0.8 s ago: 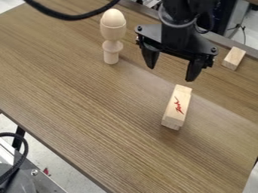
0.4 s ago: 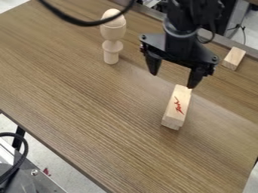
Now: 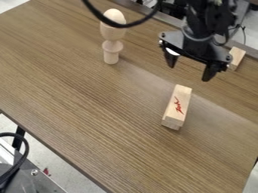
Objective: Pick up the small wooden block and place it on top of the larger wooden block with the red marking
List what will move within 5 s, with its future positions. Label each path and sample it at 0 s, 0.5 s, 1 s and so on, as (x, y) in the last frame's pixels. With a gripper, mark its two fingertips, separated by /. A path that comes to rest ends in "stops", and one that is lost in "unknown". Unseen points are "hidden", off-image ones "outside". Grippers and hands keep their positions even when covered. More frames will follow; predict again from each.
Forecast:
small wooden block: (234, 58) (234, 58) (234, 58) (234, 58) (234, 58) (233, 58) (227, 53) (220, 46) (207, 47) (182, 69) (181, 87)
black robot gripper: (171, 68)/(205, 81) (199, 66)/(231, 78) (218, 61)/(248, 72) (223, 50)/(251, 61) (221, 54)/(248, 64) (220, 59)/(242, 68) (214, 56)/(235, 63) (207, 50)/(230, 56) (193, 52)/(219, 58) (168, 72)/(194, 79) (167, 89)/(193, 95)

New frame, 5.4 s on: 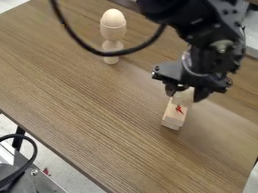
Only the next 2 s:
small wooden block: (184, 94) (181, 94) (180, 98) (179, 102) (179, 105)
black robot gripper: (170, 96)/(196, 102) (168, 96)/(193, 102) (166, 99)/(191, 105) (166, 103)/(191, 109) (166, 106)/(190, 113)

